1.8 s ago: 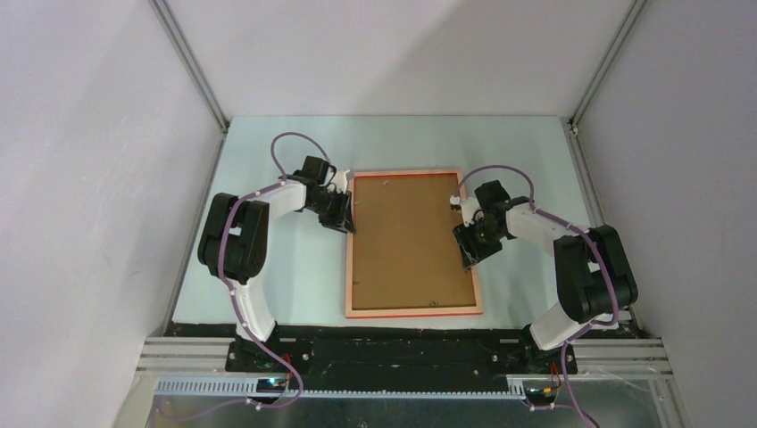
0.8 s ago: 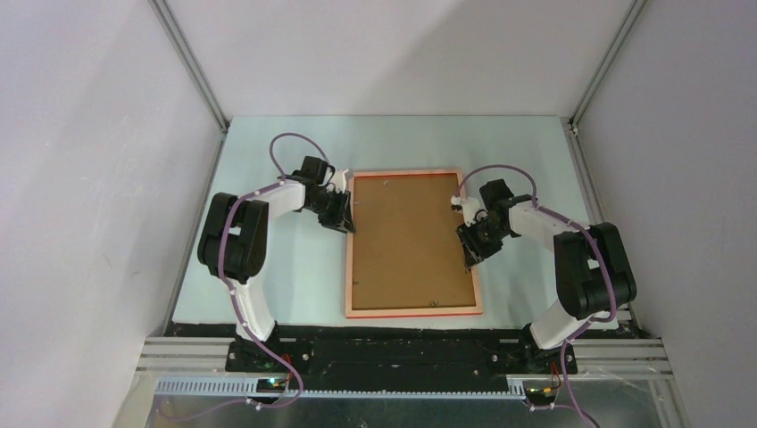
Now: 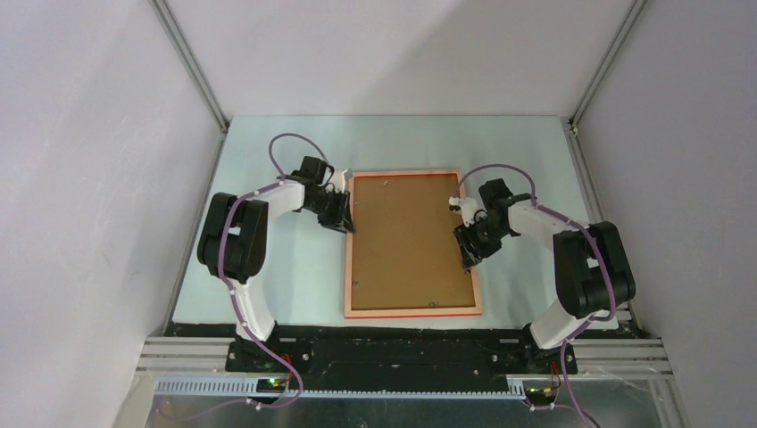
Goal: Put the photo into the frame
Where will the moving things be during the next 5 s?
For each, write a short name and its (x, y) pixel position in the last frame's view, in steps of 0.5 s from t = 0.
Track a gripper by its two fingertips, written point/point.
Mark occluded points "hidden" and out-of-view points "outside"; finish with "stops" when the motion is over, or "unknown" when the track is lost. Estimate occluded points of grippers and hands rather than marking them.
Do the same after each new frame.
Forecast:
robot's left gripper: (349, 232)/(354, 232) (348, 231)/(353, 231) (349, 232)/(353, 232) (341, 234)/(355, 233) (316, 228)/(339, 228) (310, 205)/(334, 208) (325, 216)/(337, 218) (334, 226)/(334, 226) (329, 238)/(329, 238) (329, 247)/(332, 247) (325, 255)/(337, 256)
robot's right gripper: (465, 266)/(476, 259) (466, 246)/(479, 242) (464, 237)/(471, 235) (471, 226)/(473, 225) (467, 205)/(468, 204) (446, 200)/(447, 199) (430, 197)/(436, 187) (456, 204)/(468, 195) (482, 213)/(498, 206) (471, 207)/(486, 199) (462, 202)/(475, 194)

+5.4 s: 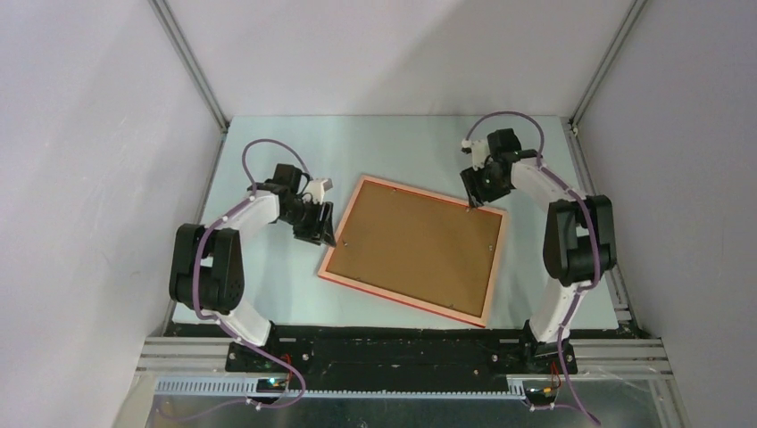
robot's right gripper: (472, 207)/(488, 200) (494, 233)/(513, 229) (497, 235)/(510, 234) (496, 223)/(501, 224) (491, 211)/(496, 211) stops

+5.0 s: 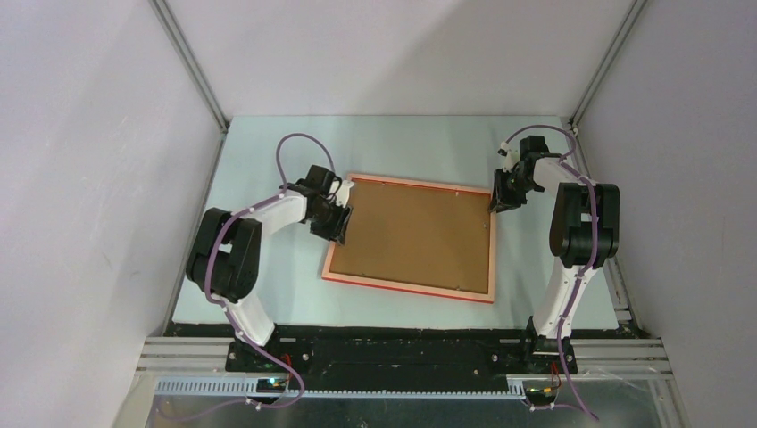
red wooden picture frame: (414, 235) (414, 235) (414, 235) (414, 235) (395, 243) stops
robot's left gripper: (332, 239)/(343, 243) (333, 240)/(340, 242) (330, 240)/(342, 244) (321, 237)/(337, 241) (316, 227)/(332, 231) (314, 231)/(324, 232) stops
robot's right gripper: (491, 210)/(495, 211) (491, 210)/(495, 211) (491, 210)/(495, 211) (490, 210)/(495, 210) (467, 210)/(471, 209) (464, 210)/(468, 210) (464, 210)/(473, 210) (466, 216)/(480, 216) (459, 229)/(473, 226) (462, 231)/(473, 228) (466, 229)/(474, 227)

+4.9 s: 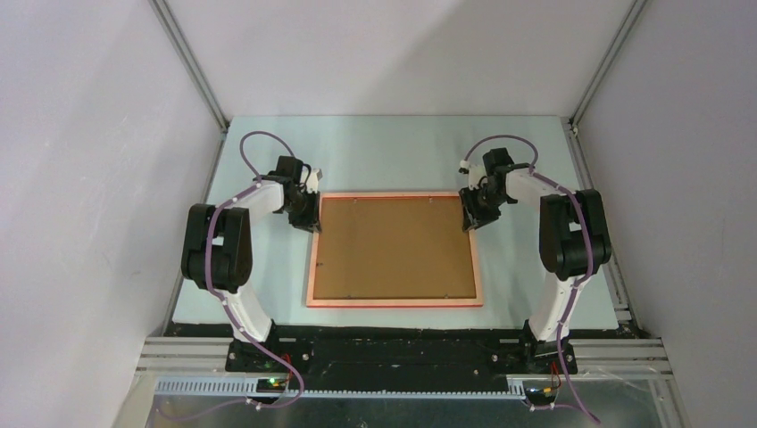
red wooden picture frame: (394, 247) (394, 247) (394, 247) (394, 247) (394, 247) (394, 247) (394, 247) (394, 247) (394, 247) (398, 243) (404, 231)
robot's left gripper: (318, 231)/(321, 231) (318, 231)/(321, 231) (318, 231)/(321, 231) (318, 231)/(321, 231) (318, 231)/(321, 231) (318, 231)/(321, 231) (318, 231)/(321, 231) (318, 231)/(321, 231) (318, 231)/(321, 231) (322, 228)/(324, 228) (329, 214)/(332, 214)
robot's right gripper: (465, 229)/(473, 227) (466, 227)/(475, 225) (464, 227)/(474, 226) (465, 228)/(473, 227) (465, 227)/(473, 226) (467, 225)/(478, 224) (468, 224)/(477, 224) (468, 226)/(475, 226) (470, 227)/(472, 227) (472, 222)/(474, 222) (478, 211)/(480, 211)

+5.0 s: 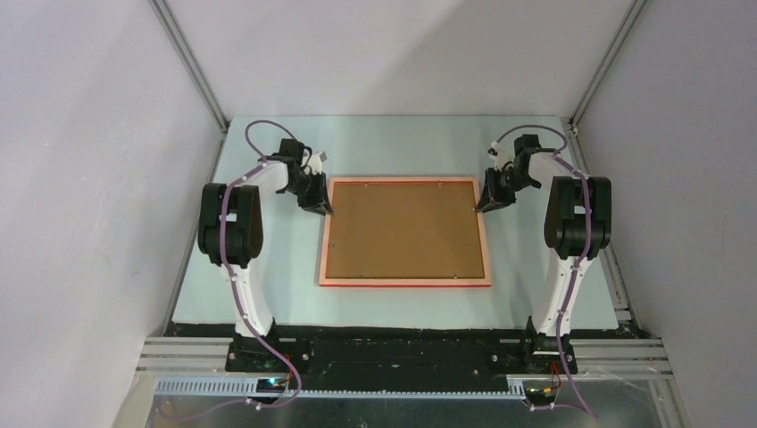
robot's left gripper: (330, 213)/(332, 213) (324, 208)/(334, 207) (290, 191)/(315, 192) (279, 192)/(311, 196) (277, 187)/(311, 197) (280, 189)/(313, 200) (291, 200)/(321, 217) (292, 208)/(321, 224) (292, 209)/(321, 226) stops
robot's right gripper: (478, 210)/(481, 211) (477, 206)/(491, 207) (476, 193)/(501, 188) (456, 224)/(481, 205) (461, 227)/(488, 204) (455, 239)/(479, 215) (432, 286)/(442, 258) (425, 294)/(431, 270) (426, 294)/(431, 274) (427, 289)/(430, 278) (425, 285)/(426, 281)

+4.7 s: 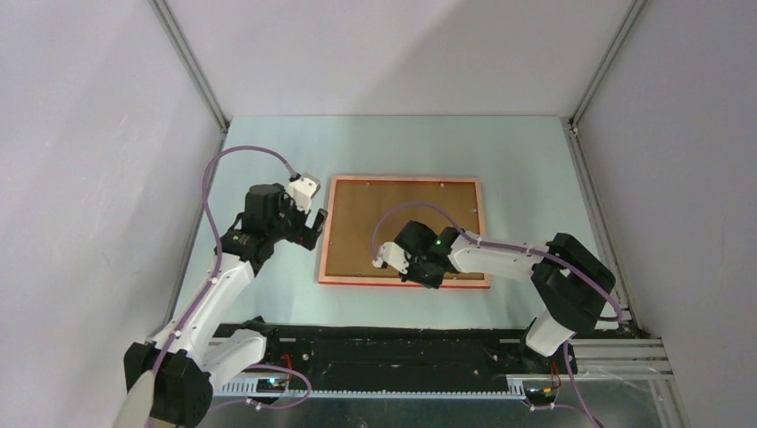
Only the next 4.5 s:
red wooden picture frame: (405, 229) (403, 227) (408, 209) (410, 209) (413, 208) (415, 209) (413, 210) (400, 211) (390, 212) (386, 216)
robot's left gripper: (292, 212)/(321, 229) (305, 211)/(332, 236) (329, 207)/(347, 243) (361, 210)/(367, 245) (376, 215)/(378, 236) (381, 221)/(382, 233) (380, 224)/(381, 235) (373, 217)/(374, 227) (361, 214)/(362, 222) (351, 212)/(352, 220)
robot's right gripper: (428, 283)/(428, 280) (421, 278)/(422, 275) (422, 243)/(423, 240) (427, 240)/(428, 237) (430, 236)/(431, 234) (432, 236)/(433, 234) (436, 232)/(440, 223) (459, 207)/(472, 189) (474, 213)/(490, 194) (474, 219)/(487, 196)

